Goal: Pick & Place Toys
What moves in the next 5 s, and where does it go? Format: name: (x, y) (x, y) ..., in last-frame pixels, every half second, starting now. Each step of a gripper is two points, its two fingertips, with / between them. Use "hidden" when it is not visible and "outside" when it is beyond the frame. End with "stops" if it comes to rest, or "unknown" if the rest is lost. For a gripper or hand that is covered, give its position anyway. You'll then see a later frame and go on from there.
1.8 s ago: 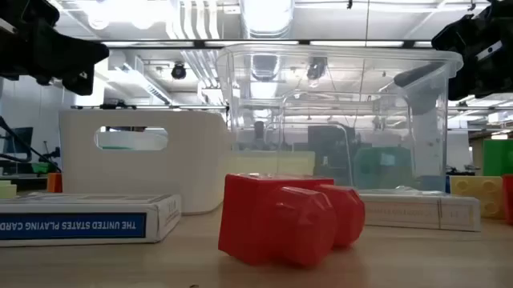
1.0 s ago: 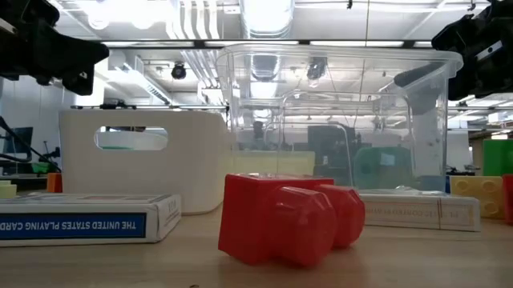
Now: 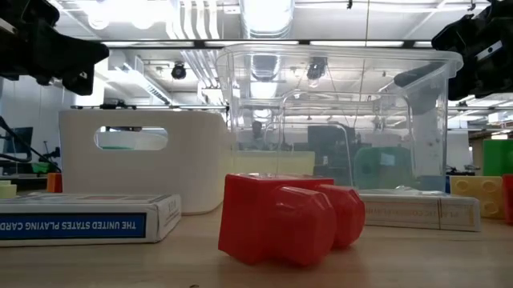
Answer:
robot's left gripper: (106, 51)/(105, 50) (106, 51)/(105, 50) (114, 30)/(113, 29) (105, 6)/(104, 5) outside (130, 15)/(130, 14) (130, 16)/(131, 16) (130, 16)/(131, 15) (132, 14)/(133, 13) stops
robot's right gripper: (395, 79)/(394, 80) (395, 79)/(394, 80) (385, 59)/(385, 60) (408, 92)/(408, 93) (417, 98)/(417, 99) (427, 115)/(427, 115) (428, 138)/(433, 142) (443, 158)/(433, 161) (437, 165)/(457, 167) (430, 165)/(446, 161) (420, 159)/(437, 157)

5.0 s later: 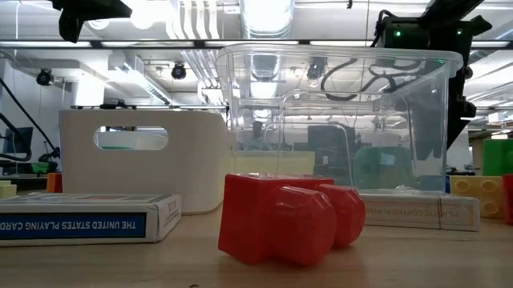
clear plastic bin: (337, 120) (337, 120) (337, 120) (337, 120) (337, 120) (337, 120) (337, 120) (335, 117) (336, 113) (344, 116) (350, 122)
robot's left gripper: (133, 12)/(133, 11) (133, 13)/(133, 11) (133, 13)/(133, 12) (133, 13)/(133, 12) (133, 13)/(133, 12) (133, 13)/(133, 12) (136, 13)/(136, 12) (137, 11)/(137, 10) (149, 3)/(149, 2) stops
robot's right gripper: (420, 159)/(437, 157) (428, 164)/(446, 160) (430, 174)/(451, 166) (430, 185)/(453, 178) (439, 190)/(464, 187) (453, 177)/(480, 177) (459, 162)/(451, 166) (437, 167)/(470, 170) (429, 166)/(483, 170) (427, 166)/(484, 171) (443, 161)/(507, 162)

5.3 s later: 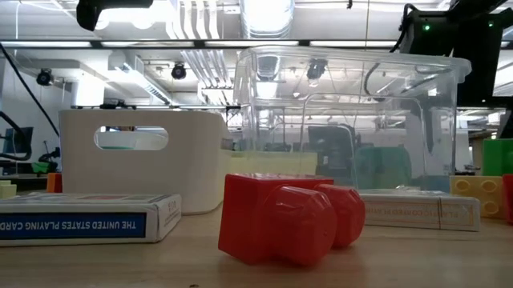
robot's right gripper: (431, 152)/(494, 158) (437, 161)/(503, 167) (444, 167)/(511, 173) (463, 184)/outside (444, 172)/(508, 180) (447, 179)/(511, 187) (451, 183)/outside (450, 189)/outside (445, 189)/outside (430, 182)/(496, 191) (416, 178)/(479, 188)

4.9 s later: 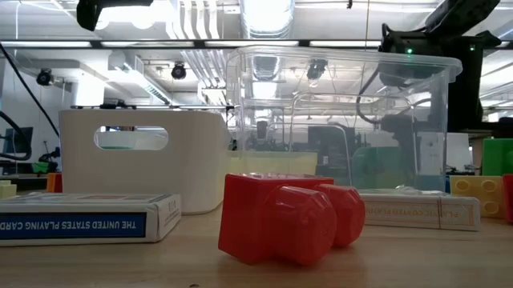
blue and white playing card box: hidden hidden hidden hidden hidden hidden hidden hidden hidden (465, 178) (464, 162)
robot's right gripper: (417, 178)/(479, 188) (430, 185)/(495, 196) (434, 188)/(500, 198) (442, 192)/outside (449, 195)/outside (445, 194)/outside (447, 195)/outside (449, 195)/outside (455, 196)/outside (458, 188)/outside (462, 169)/outside

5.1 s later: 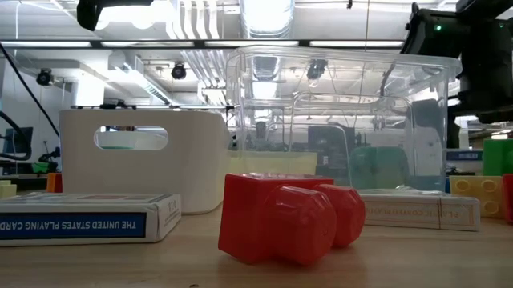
blue and white playing card box: (463, 158) (457, 127) (451, 97) (421, 75) (384, 62) (354, 61) (341, 64) (341, 66) (342, 100) (330, 139) (336, 145)
robot's right gripper: (464, 165)/outside (451, 145)/(506, 144) (428, 100)/(475, 100) (407, 77)/(446, 73) (370, 69)/(407, 59) (334, 69)/(371, 54) (317, 69)/(364, 71) (319, 76)/(367, 80) (314, 109)/(361, 111) (302, 149)/(349, 146) (306, 153)/(353, 149)

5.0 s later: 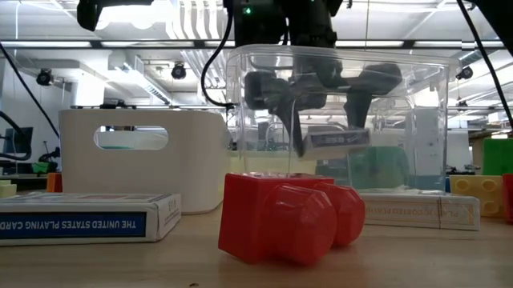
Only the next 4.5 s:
blue and white playing card box: (336, 144) (337, 158) (337, 169) (337, 176) (336, 187) stops
robot's right gripper: (306, 153)/(353, 149) (305, 166)/(352, 163) (305, 177)/(352, 174) (301, 177)/(354, 174) (296, 177)/(357, 174) (292, 155)/(352, 153) (294, 114)/(351, 115) (308, 65)/(345, 83) (315, 40)/(339, 67) (343, 29)/(325, 62)

